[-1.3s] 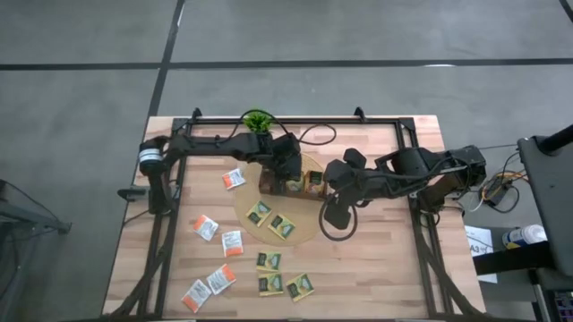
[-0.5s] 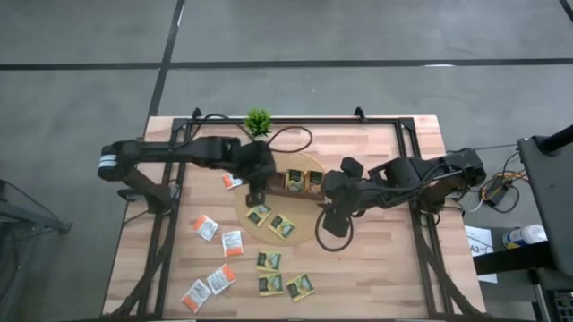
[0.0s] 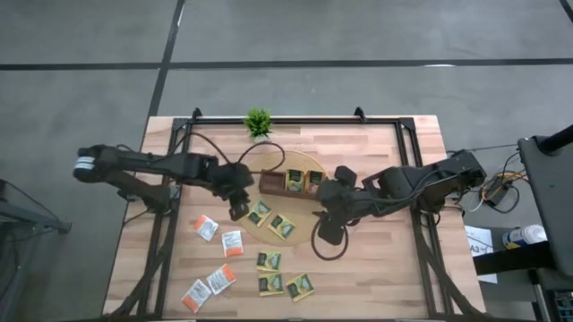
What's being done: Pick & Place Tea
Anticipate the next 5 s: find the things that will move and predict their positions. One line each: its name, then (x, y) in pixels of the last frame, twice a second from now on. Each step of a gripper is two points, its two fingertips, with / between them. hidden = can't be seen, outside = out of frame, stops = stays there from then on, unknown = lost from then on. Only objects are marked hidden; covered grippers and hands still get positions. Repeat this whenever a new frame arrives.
robot's left gripper: (248, 196)/(250, 200) (242, 202)/(245, 204) (248, 204)/(252, 207) (256, 210)/(261, 214) (251, 213)/(260, 218) (245, 213)/(254, 218) (245, 212)/(254, 218) (248, 211)/(258, 217) (247, 209)/(256, 214) (246, 209)/(256, 214) (252, 211)/(252, 211)

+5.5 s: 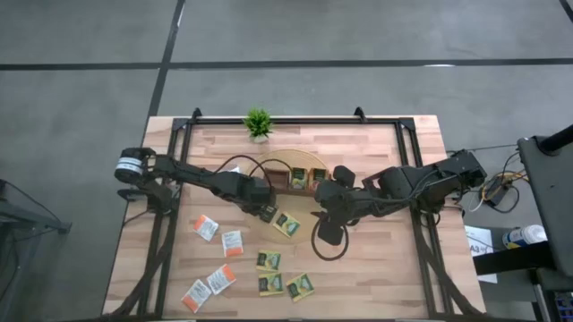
green tea bag: (265, 212) (269, 213) (274, 213) (277, 214) stops
robot's left gripper: (258, 208)/(258, 208) (260, 207)/(260, 207) (267, 211)/(267, 211) (271, 214)/(271, 214) (275, 216)/(275, 216) (281, 218)/(281, 218) (280, 217)/(283, 219) (270, 216)/(275, 220) (271, 219)/(275, 223) (280, 215)/(284, 219) (278, 216)/(281, 220)

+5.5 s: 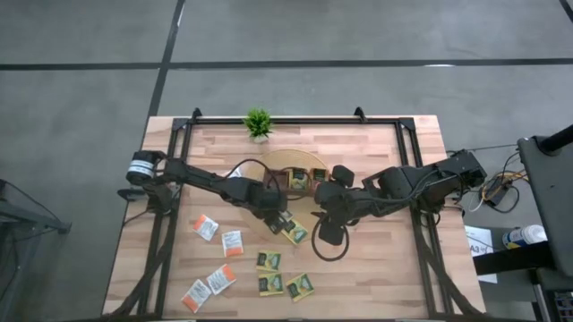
green tea bag: (280, 216) (280, 216) (280, 216) (280, 216) (281, 216) (281, 215) (280, 213) (280, 206) (279, 197) (282, 194) (284, 194)
robot's left gripper: (272, 213)/(276, 218) (275, 215)/(279, 219) (272, 218)/(279, 227) (276, 208)/(282, 219) (270, 211)/(276, 221) (269, 214)/(271, 217) (268, 212)/(268, 212) (272, 202)/(272, 202) (273, 194)/(273, 194) (276, 193)/(276, 193) (279, 192)/(279, 192)
robot's right gripper: (312, 213)/(316, 198) (312, 213)/(316, 198) (312, 212)/(316, 197) (312, 212)/(316, 197) (312, 212)/(316, 197) (313, 212)/(316, 197) (314, 212)/(317, 197) (313, 212)/(318, 197) (299, 206)/(306, 194) (296, 199)/(306, 192) (293, 199)/(303, 192)

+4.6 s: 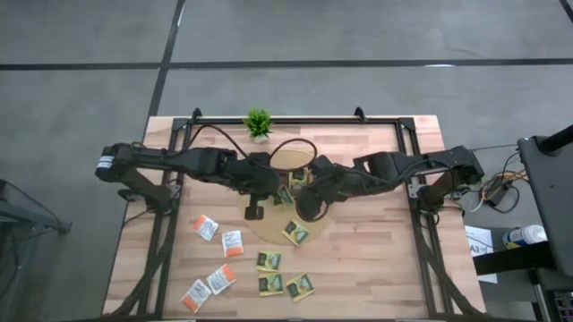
green tea bag: (283, 194) (285, 194) (286, 194) (286, 194) (287, 194) (289, 194) (292, 193) (299, 186) (302, 181) (301, 175) (300, 172)
robot's left gripper: (276, 193)/(276, 193) (280, 191)/(280, 191) (282, 192)/(282, 192) (283, 193)/(283, 193) (282, 194)/(282, 195) (272, 195)/(270, 209) (270, 187)/(269, 203) (282, 176)/(282, 192) (280, 163)/(282, 179) (289, 164)/(287, 180) (293, 163)/(290, 179)
robot's right gripper: (295, 199)/(305, 192) (292, 199)/(302, 192) (288, 200)/(298, 193) (291, 198)/(295, 194) (292, 198)/(293, 198) (292, 198)/(292, 198) (296, 199)/(296, 199) (306, 188)/(307, 188) (312, 189)/(312, 188) (311, 181)/(311, 180) (308, 177)/(308, 176)

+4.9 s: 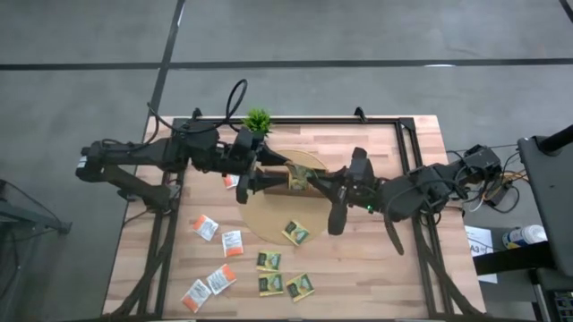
green tea bag: (300, 172) (299, 172) (299, 172) (299, 170) (300, 163) (300, 157) (305, 168) (303, 172) (301, 173) stops
robot's left gripper: (291, 163)/(289, 179) (296, 162)/(293, 178) (296, 169)/(295, 176) (295, 174)/(295, 174) (294, 167)/(294, 167) (292, 159)/(292, 159) (296, 170)/(296, 170) (294, 170)/(294, 170) (293, 173)/(293, 173) stops
robot's right gripper: (309, 177)/(309, 177) (307, 177)/(308, 177) (307, 176)/(307, 176) (307, 177)/(309, 173) (322, 168)/(328, 154) (332, 160)/(337, 147) stops

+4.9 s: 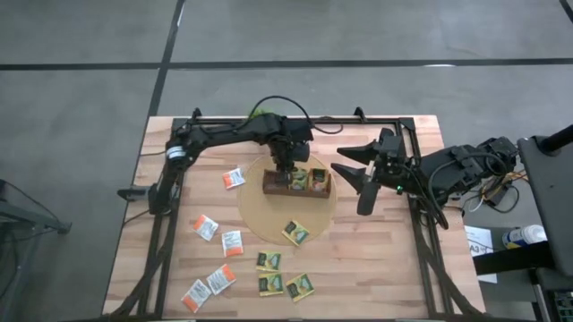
robot's left gripper: (289, 170)/(289, 170) (288, 176)/(288, 176) (288, 173)/(288, 174) (290, 171)/(289, 176) (286, 168)/(286, 172) (281, 175)/(281, 175) (287, 177)/(287, 177) (286, 172)/(286, 172) (282, 181)/(282, 181) (268, 205)/(268, 205) (266, 225)/(269, 234)

